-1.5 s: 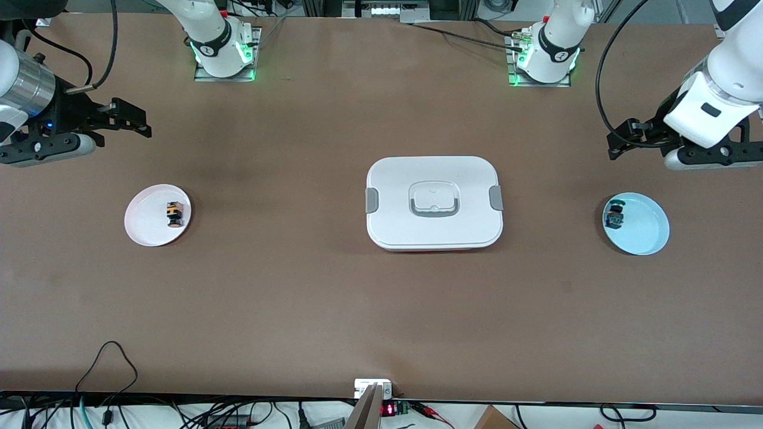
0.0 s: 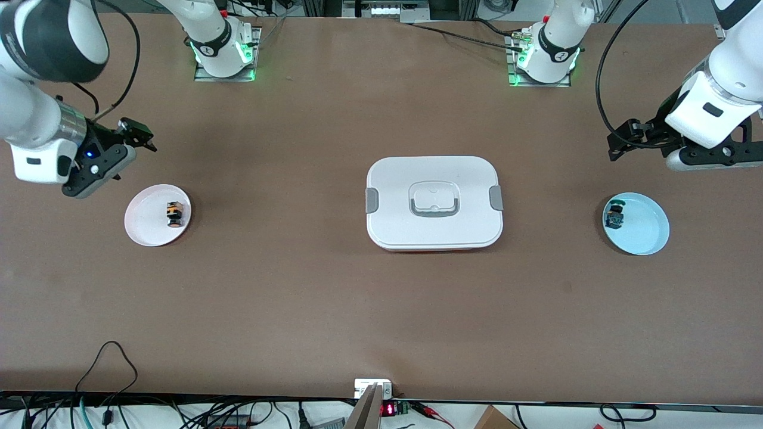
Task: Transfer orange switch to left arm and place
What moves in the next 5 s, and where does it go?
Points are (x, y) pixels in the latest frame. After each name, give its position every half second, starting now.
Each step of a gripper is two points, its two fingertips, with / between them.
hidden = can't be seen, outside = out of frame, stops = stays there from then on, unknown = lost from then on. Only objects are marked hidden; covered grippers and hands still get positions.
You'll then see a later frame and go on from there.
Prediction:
orange and black switch: (174, 213) (174, 213) (174, 213) (174, 213) (174, 213) (174, 213) (174, 213) (173, 213) (171, 210) (184, 199) (246, 181)
robot's right gripper: (118, 176)/(151, 150) (136, 199)/(153, 167) (158, 217)/(163, 187) (159, 225)/(163, 195) (166, 229)/(169, 200) (167, 230)/(171, 201) (172, 229)/(175, 204) (173, 228)/(175, 207) (168, 228)/(170, 205) (183, 211)/(181, 185) (251, 196)/(248, 167)

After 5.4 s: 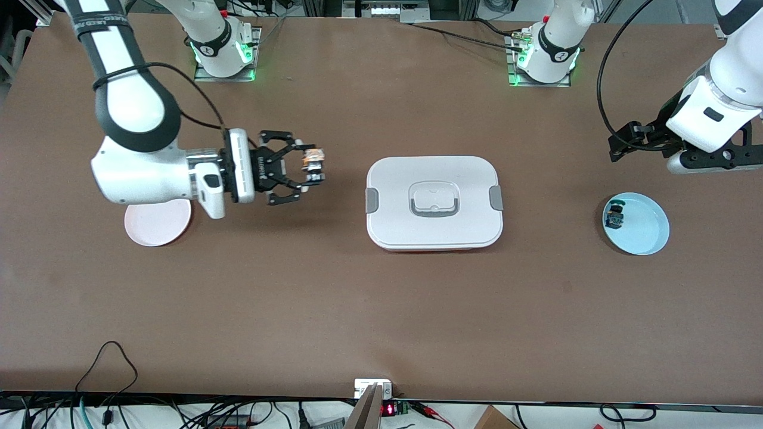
orange and black switch: (314, 164) (383, 148) (444, 122) (451, 124) (458, 126) stops
robot's left gripper: (613, 157)/(660, 154) (613, 157)/(660, 154) (613, 157)/(660, 154) (602, 154)/(648, 152) (546, 126)/(580, 131) (487, 111)/(509, 120) (453, 104)/(473, 119) (453, 114)/(469, 132) (452, 111)/(466, 132) (458, 115)/(465, 135) (454, 121)/(456, 129)
robot's right gripper: (317, 182)/(313, 150) (388, 167)/(386, 133) (448, 140)/(450, 104) (462, 141)/(465, 107) (464, 145)/(467, 112) stops

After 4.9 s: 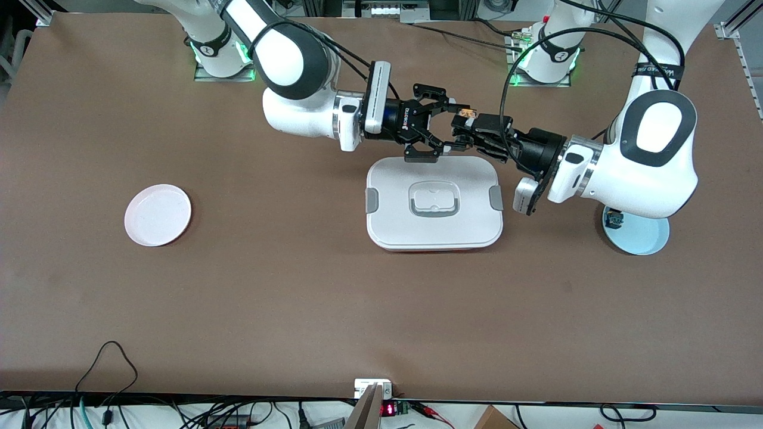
orange and black switch: (464, 129) (464, 129) (464, 129) (465, 130) (473, 137) (505, 153) hidden hidden hidden hidden hidden
robot's left gripper: (454, 120)/(456, 131) (454, 121)/(456, 129) (454, 120)/(455, 129) (453, 123)/(455, 131) (463, 128)/(467, 138) (496, 146)/(503, 157) (544, 161)/(551, 174) (599, 208)/(603, 222) (626, 224)/(627, 237) (653, 230)/(653, 243) (648, 223)/(648, 234)
robot's right gripper: (466, 145)/(469, 112) (467, 145)/(470, 111) (466, 146)/(469, 111) (448, 160)/(453, 114) (375, 168)/(369, 120) (277, 153)/(264, 107) (200, 140)/(185, 95) (100, 131)/(99, 82) (61, 108)/(88, 66) (58, 100)/(102, 72) (56, 101)/(108, 90)

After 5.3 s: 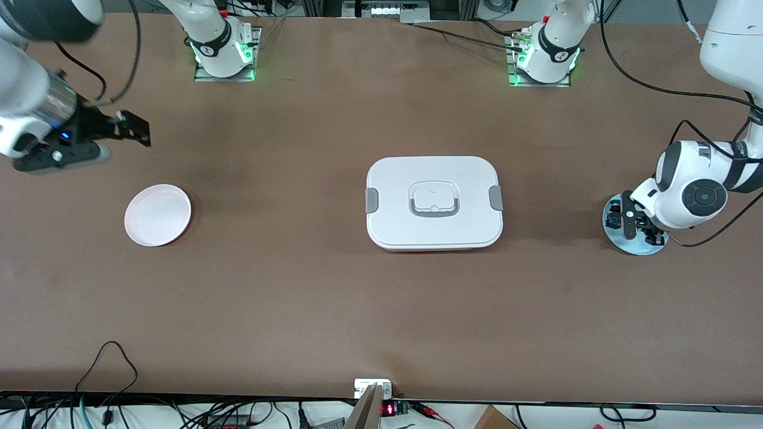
robot's left gripper: (644, 218)/(644, 230) (644, 215)/(646, 232) (646, 209)/(649, 239) (660, 192)/(669, 226) (626, 176)/(653, 208) (558, 152)/(596, 175) (552, 153)/(595, 172) (585, 193)/(633, 209) (606, 210)/(656, 217) (601, 162)/(649, 166) (636, 158)/(685, 160)
robot's right gripper: (101, 150)/(145, 142) (108, 157)/(150, 151) (110, 158)/(152, 151) (102, 152)/(147, 144) (86, 145)/(133, 137) (74, 135)/(123, 127) (77, 137)/(126, 129) (76, 141)/(125, 133) (80, 142)/(130, 133) stops

